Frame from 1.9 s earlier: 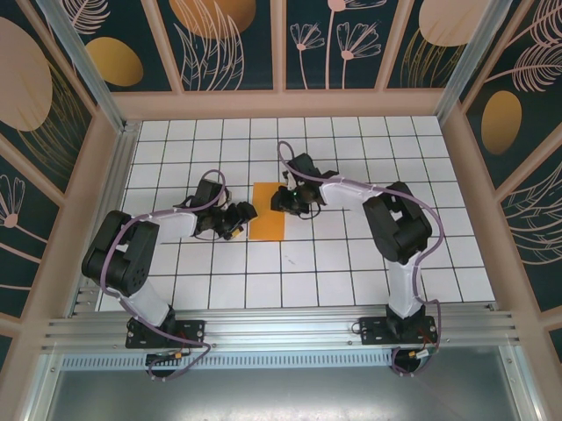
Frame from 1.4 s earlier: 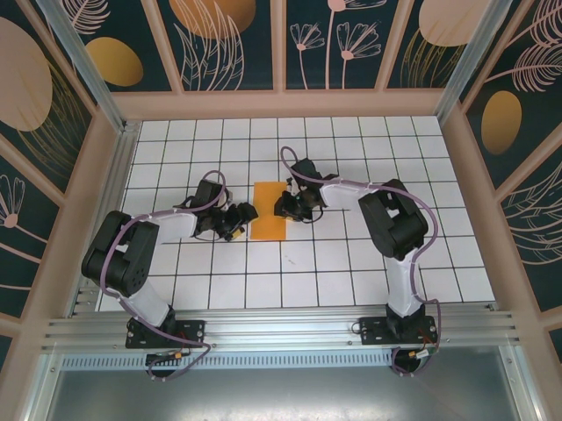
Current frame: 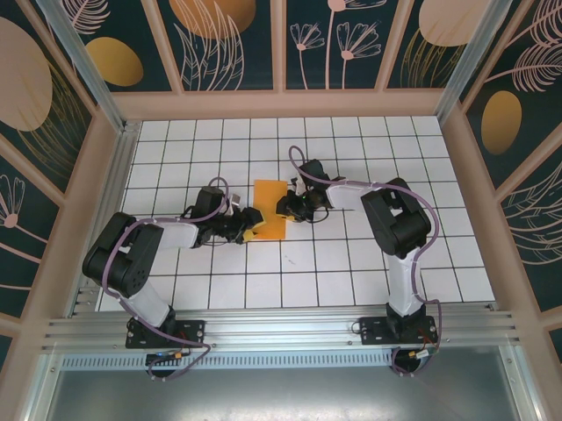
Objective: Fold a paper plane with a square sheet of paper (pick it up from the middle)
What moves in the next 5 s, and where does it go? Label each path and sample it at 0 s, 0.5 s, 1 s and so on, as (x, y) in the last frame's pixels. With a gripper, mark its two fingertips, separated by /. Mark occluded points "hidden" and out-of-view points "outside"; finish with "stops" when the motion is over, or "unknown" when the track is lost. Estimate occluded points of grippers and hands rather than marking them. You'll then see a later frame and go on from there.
robot's left gripper: (258, 232)/(265, 222) (255, 228)/(255, 228) (252, 228)/(252, 228) (252, 228)/(255, 225) (264, 218)/(271, 212) (268, 214)/(277, 206) (271, 210)/(279, 200) (266, 219)/(275, 209) (254, 223)/(260, 218) (253, 214)/(255, 212) (265, 206)/(271, 202)
robot's right gripper: (278, 214)/(284, 217) (279, 215)/(283, 217) (277, 200)/(282, 201) stops

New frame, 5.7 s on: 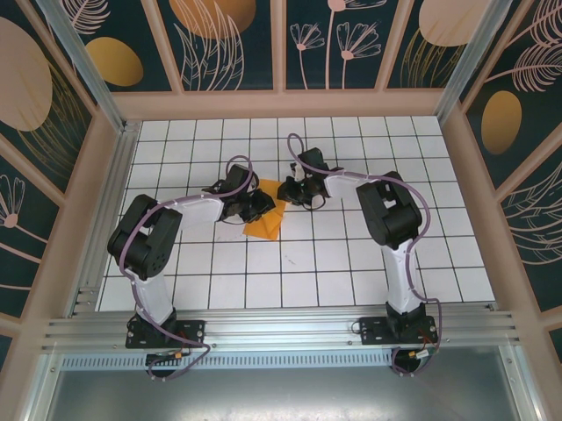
robot's left gripper: (269, 210)/(273, 207) (269, 211)/(272, 208) (269, 211)/(271, 209) (269, 210)/(271, 209) (264, 212)/(270, 207) (259, 219)/(264, 216) (259, 223)/(260, 222) (259, 222)/(260, 222) (259, 221)/(260, 221) (270, 204)/(273, 202) (274, 213)/(275, 213)
robot's right gripper: (278, 198)/(282, 199) (282, 203)/(290, 206) (276, 213)/(285, 216) (278, 217)/(280, 218) (283, 216)/(283, 216) (283, 212)/(283, 212) (283, 210)/(284, 210) stops

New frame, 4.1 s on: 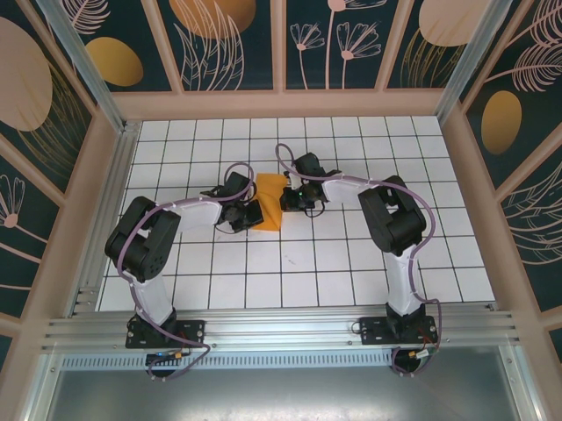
robot's left gripper: (259, 221)/(260, 221) (273, 203)/(275, 202) (273, 214)/(274, 213) (273, 216)/(274, 216) (273, 217)/(274, 216) (269, 220)/(275, 216) (265, 223)/(274, 217) (263, 224)/(268, 221) (261, 222)/(266, 220) (251, 220)/(255, 218) (246, 225)/(248, 224)
robot's right gripper: (282, 207)/(283, 207) (282, 207)/(283, 207) (282, 207)/(283, 207) (282, 207)/(283, 207) (282, 206)/(282, 206) (282, 206)/(282, 206) (281, 202)/(281, 202) (280, 202)/(281, 202) (280, 204)/(281, 204) (286, 222)/(287, 222) (275, 213)/(276, 213)

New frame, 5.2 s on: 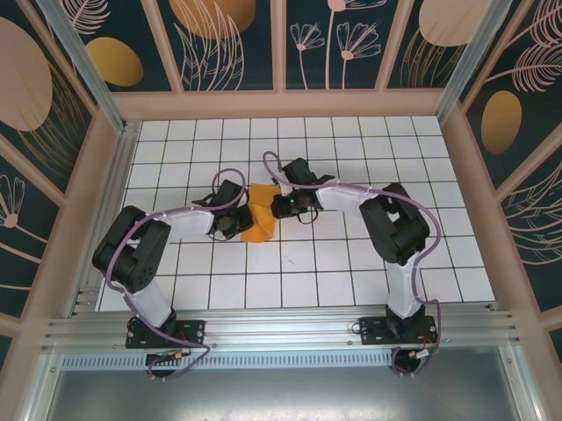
robot's left gripper: (247, 225)/(248, 224) (249, 224)/(250, 223) (249, 223)/(250, 223) (250, 223)/(251, 222) (250, 223)/(251, 222) (250, 223)/(251, 222) (257, 209)/(260, 208) (263, 220)/(265, 219) stops

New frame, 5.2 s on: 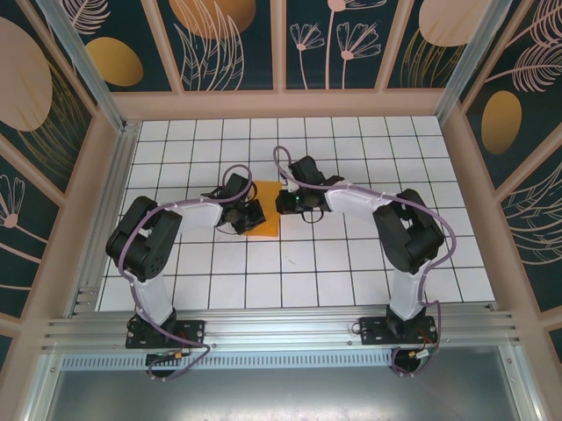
robot's left gripper: (261, 222)/(261, 221) (261, 222)/(261, 221) (261, 222)/(261, 221) (261, 222)/(261, 221) (261, 222)/(261, 221) (261, 221)/(261, 221) (264, 224)/(264, 224) (262, 220)/(262, 220) (260, 211)/(261, 210) (250, 197)/(251, 196) (254, 197)/(255, 196)
robot's right gripper: (278, 207)/(280, 207) (269, 227)/(269, 227) (270, 233)/(271, 233) (278, 245)/(278, 245) (272, 222)/(273, 222) (272, 232)/(273, 232) stops

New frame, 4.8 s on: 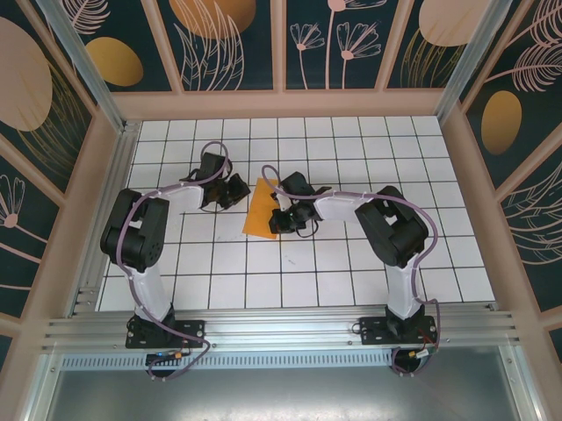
orange folded paper sheet: (264, 208) (264, 208) (264, 208) (264, 207) (264, 207) (264, 206) (265, 203) (266, 199) (267, 194) (265, 191) (263, 190)
robot's left gripper: (247, 194)/(248, 193) (256, 206)/(256, 205) (256, 205)/(256, 205) (256, 205)/(256, 205) (256, 205)/(256, 205) (254, 204)/(258, 201) (241, 206)/(250, 198) (240, 210)/(250, 201) (241, 221)/(253, 209) (256, 216)/(265, 199) (265, 212)/(271, 195)
robot's right gripper: (273, 231)/(274, 231) (273, 231)/(274, 231) (265, 213)/(265, 213) (261, 219)/(262, 219) (273, 235)/(274, 235) (282, 223)/(288, 223) (272, 197)/(284, 198) (272, 208)/(278, 207) (274, 197)/(274, 197) (270, 181)/(270, 182) (267, 179)/(268, 180)

